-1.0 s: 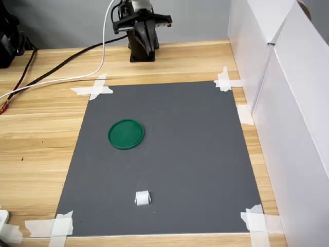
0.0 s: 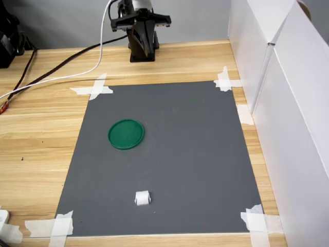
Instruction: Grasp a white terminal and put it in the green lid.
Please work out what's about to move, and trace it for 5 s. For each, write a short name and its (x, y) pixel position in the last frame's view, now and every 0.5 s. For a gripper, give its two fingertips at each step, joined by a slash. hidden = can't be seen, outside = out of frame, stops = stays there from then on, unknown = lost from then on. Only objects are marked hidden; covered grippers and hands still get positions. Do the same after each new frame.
white terminal: (142, 198) (142, 198) (142, 198) (142, 198) (142, 198) (142, 198) (142, 198) (142, 198) (141, 198) (138, 185) (134, 154)
gripper: (151, 57)/(151, 57) (155, 68)/(155, 68) (159, 88)/(159, 88) (155, 108)/(147, 112) (136, 134)/(107, 145) (145, 160)/(117, 176) (152, 177)/(128, 194) (154, 184)/(132, 201) (151, 191)/(136, 203) (143, 176)/(125, 187) (144, 120)/(127, 129)

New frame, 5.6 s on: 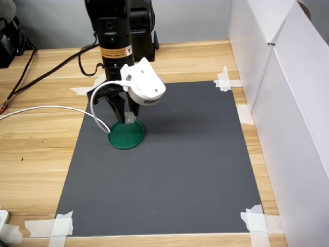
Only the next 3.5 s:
white terminal: (130, 117) (127, 124) (125, 129) (125, 130) stops
gripper: (135, 114)/(122, 121) (129, 122)/(116, 130) (131, 125)/(120, 134) (134, 123)/(118, 135) (120, 106)/(106, 109) outside (115, 9)/(115, 9) (129, 44)/(129, 44)

